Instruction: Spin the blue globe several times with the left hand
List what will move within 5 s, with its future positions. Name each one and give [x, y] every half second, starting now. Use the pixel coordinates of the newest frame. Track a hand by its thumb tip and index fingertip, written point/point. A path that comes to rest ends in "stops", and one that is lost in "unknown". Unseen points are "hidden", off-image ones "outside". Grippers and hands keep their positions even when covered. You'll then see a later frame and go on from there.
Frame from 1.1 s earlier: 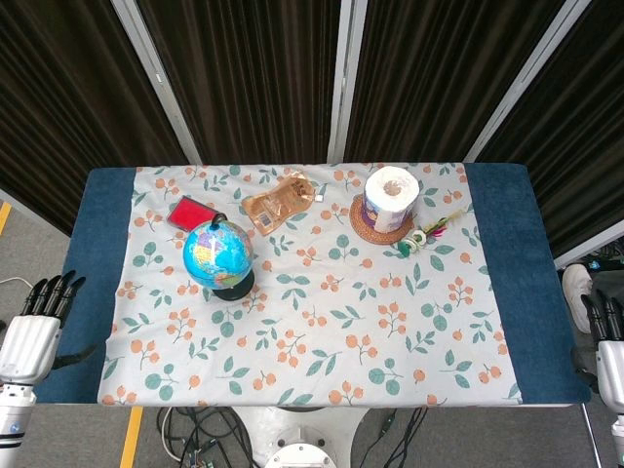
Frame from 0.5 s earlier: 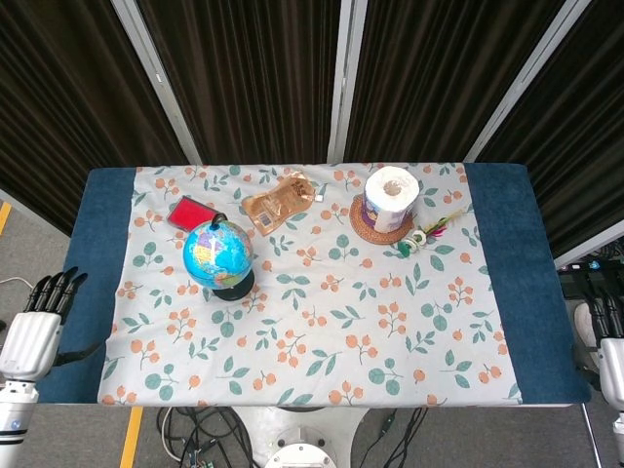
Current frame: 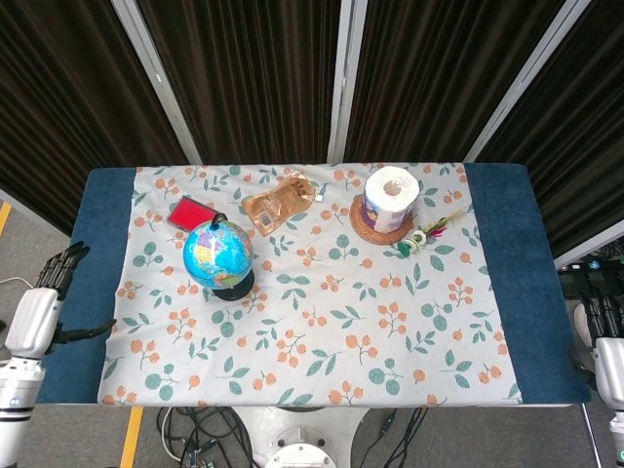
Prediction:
left robot hand: [116, 320]/[89, 248] [173, 298]/[150, 221] [204, 285]/[180, 211] [216, 279]/[194, 207] [220, 277]/[198, 207] [211, 275]/[188, 206] [191, 270]/[164, 202] [177, 263]/[146, 195] [196, 271]/[169, 197] [217, 278]/[195, 203] [225, 278]/[204, 206]
right robot hand: [569, 347]/[581, 292] [566, 344]/[575, 290] [564, 339]/[569, 288] [565, 340]/[573, 287] [567, 340]/[575, 288] stops

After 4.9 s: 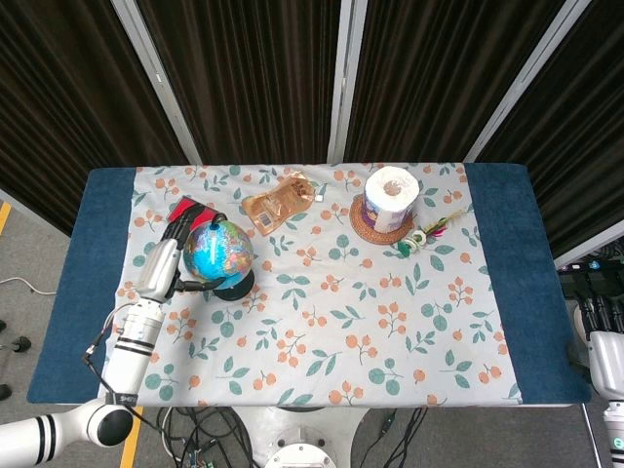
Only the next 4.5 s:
left robot hand: [225, 279]/[205, 207] [222, 276]/[200, 205] [202, 275]/[175, 208] [164, 266]/[130, 206] [177, 271]/[143, 202] [216, 277]/[192, 206] [224, 276]/[201, 206] [207, 273]/[178, 206] [150, 263]/[109, 204] [114, 302]/[82, 238]

